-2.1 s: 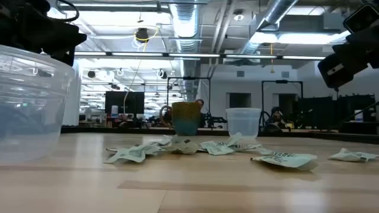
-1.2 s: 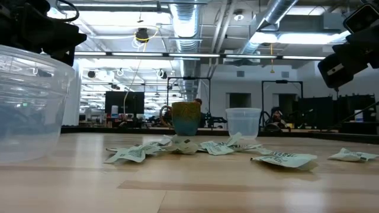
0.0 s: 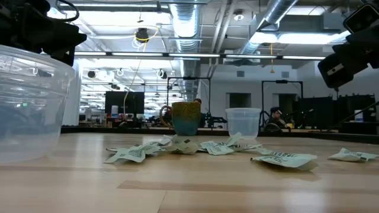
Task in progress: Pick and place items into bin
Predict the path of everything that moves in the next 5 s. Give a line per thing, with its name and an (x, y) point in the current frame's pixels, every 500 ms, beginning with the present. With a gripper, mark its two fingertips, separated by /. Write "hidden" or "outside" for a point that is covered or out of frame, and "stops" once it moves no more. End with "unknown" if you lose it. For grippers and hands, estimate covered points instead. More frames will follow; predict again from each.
robot's right gripper: (346, 42)/(335, 50) (346, 42)/(335, 50) (346, 42)/(335, 50) (346, 42)/(335, 50) (346, 42)/(335, 50) (345, 39)/(333, 46) (334, 41)/(326, 50) (310, 47)/(305, 52) (313, 58)/(303, 67) (359, 102)/(330, 113) outside/(351, 156)

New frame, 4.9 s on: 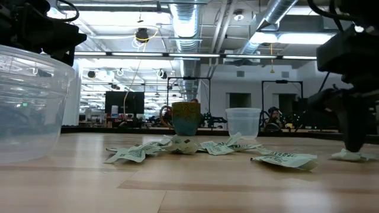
pale green printed packet: (354, 156) (335, 139) (317, 121) (298, 106) (279, 97) (260, 89) (245, 95) (245, 133) stops
robot's right gripper: outside/(352, 150) (370, 164)/(343, 161) (355, 162)/(354, 162) (290, 92)/(290, 92) (238, 66)/(238, 66) (247, 85)/(247, 85) (248, 86)/(248, 86) (243, 82)/(245, 84) (263, 50)/(260, 55) (282, 57)/(274, 63) (299, 129)/(278, 130)

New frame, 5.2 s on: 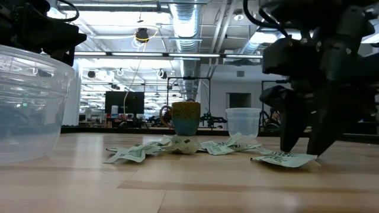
pale green printed packet: (271, 153) (273, 154) (275, 154) (275, 154) (275, 154) (275, 154) (268, 154) (260, 149) (253, 120) (234, 71) (241, 78)
pale green printed packet: (287, 161) (286, 162) (284, 162) (284, 162) (284, 162) (284, 162) (272, 163) (259, 163) (255, 163) stops
robot's right gripper: (312, 156)/(288, 152) (310, 141)/(284, 141) (298, 130)/(272, 130) (298, 133)/(273, 132) (291, 139)/(269, 137) (290, 139)/(268, 137) (284, 172)/(261, 166) (271, 168)/(265, 166) (254, 117)/(254, 117) (231, 67)/(231, 67) (243, 77)/(243, 77)

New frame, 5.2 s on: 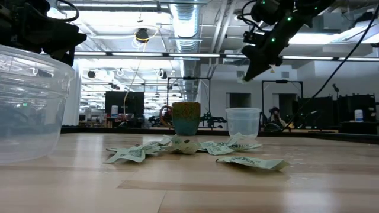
pale green printed packet: (244, 80) (246, 103) (243, 131) (243, 131) (243, 131) (243, 131) (243, 131) hidden hidden (243, 131) (243, 131)
pale green printed packet: (255, 163) (255, 163) (255, 163) (255, 163) (255, 163) (255, 163) (253, 163) (247, 161) (236, 138) (219, 89) (212, 58)
robot's right gripper: (245, 80)/(245, 80) (245, 82)/(247, 82) (234, 67)/(235, 71) (196, 22)/(196, 34) (224, 53)/(226, 73) (246, 120)/(240, 125) (252, 135)/(243, 135) (257, 184)/(248, 180) (251, 154)/(251, 154) (168, 58)/(168, 58) (218, 58)/(218, 58)

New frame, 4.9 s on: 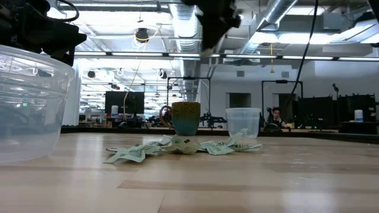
pale green printed packet: (207, 53) (235, 77) (244, 95) (246, 111) (243, 128) stops
pale green printed packet: (243, 147) (243, 147) (243, 147) (243, 147) (243, 147) (243, 147) (243, 147) (243, 148) (241, 147) (240, 147) (256, 145)
robot's right gripper: (205, 54)/(205, 54) (238, 79)/(238, 79) (247, 100)/(247, 100) (244, 105)/(244, 106) (244, 102)/(244, 102) (249, 76)/(250, 77) (233, 60)/(233, 64) (247, 125)/(247, 125) (261, 161)/(259, 159) (261, 159)/(261, 159) (277, 153)/(277, 153)

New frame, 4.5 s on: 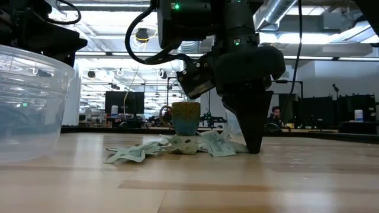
pale green printed packet: (240, 147) (256, 145) (258, 115) (256, 73) (253, 37) (246, 37) (241, 44) (241, 55) (242, 65) (244, 71) (245, 78)
pale green printed packet: (217, 144) (227, 145) (231, 147) stops
robot's left gripper: (85, 40)/(79, 35) (85, 40)/(79, 35) (85, 40)/(79, 35) (85, 40)/(79, 35) (85, 40)/(79, 35) (85, 40)/(79, 35) (85, 40)/(79, 35) (85, 40)/(79, 35) (85, 40)/(79, 35) (86, 39)/(79, 34) (70, 24)/(59, 18)
robot's right gripper: (261, 159)/(261, 159) (277, 153)/(277, 153) (272, 113)/(272, 113) (273, 77)/(273, 77) (263, 39)/(263, 39) (255, 34)/(255, 34) (247, 49)/(247, 49) (244, 63)/(244, 63) (244, 66)/(244, 66) (245, 68)/(245, 68) (246, 71)/(246, 71)

